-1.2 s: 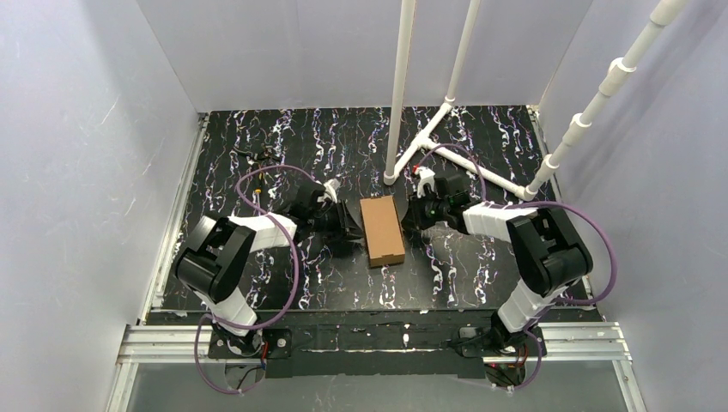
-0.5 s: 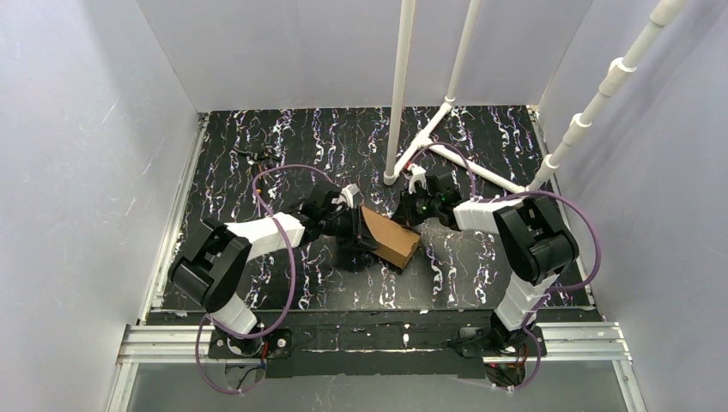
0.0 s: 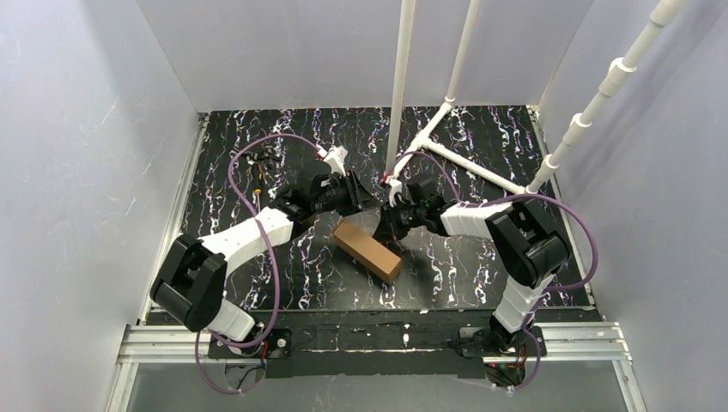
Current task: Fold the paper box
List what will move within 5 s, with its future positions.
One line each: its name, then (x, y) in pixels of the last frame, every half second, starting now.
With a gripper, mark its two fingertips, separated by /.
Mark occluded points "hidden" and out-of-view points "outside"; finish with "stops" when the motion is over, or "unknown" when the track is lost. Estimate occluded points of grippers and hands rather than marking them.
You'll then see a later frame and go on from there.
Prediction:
brown cardboard box: (367, 252) (367, 252) (367, 252) (378, 240) (384, 233) (384, 233) (385, 232) (392, 221) (388, 226) stops
robot's left gripper: (376, 204)/(380, 202) (346, 197)/(351, 196) (348, 259)/(349, 258) (380, 234)/(381, 234) (377, 214)/(379, 213) (360, 241)/(362, 241) (372, 228)/(374, 228) (379, 219)/(381, 218) (342, 205)/(364, 202) (280, 187)/(302, 176) (270, 187)/(295, 181)
robot's right gripper: (372, 239)/(373, 239) (400, 208)/(403, 205) (385, 238)/(386, 238) (394, 234)/(394, 234) (420, 206)/(424, 201) (390, 222)/(396, 209) (393, 226)/(402, 214) (411, 213)/(419, 206) (408, 229)/(418, 219) (457, 171)/(483, 150) (465, 160)/(494, 141)

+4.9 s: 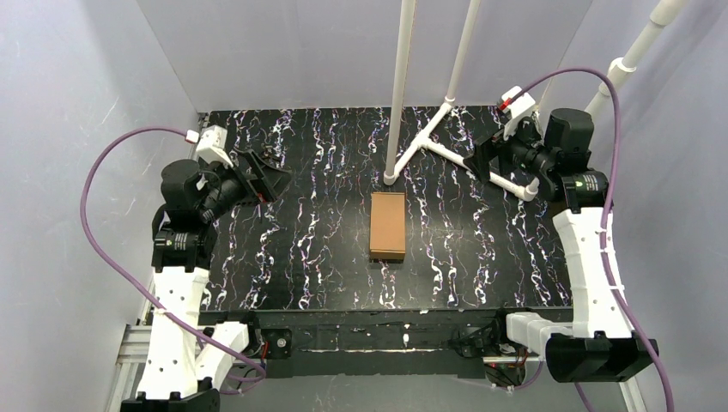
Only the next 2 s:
robot's left gripper: (267, 177)/(293, 172) (277, 187)/(299, 179) (270, 180)/(294, 170) (270, 172)/(295, 159) (262, 157)/(291, 150)
robot's right gripper: (465, 158)/(494, 139) (471, 156)/(501, 143) (480, 153)/(510, 144) (488, 145)/(518, 138) (497, 143)/(528, 137)

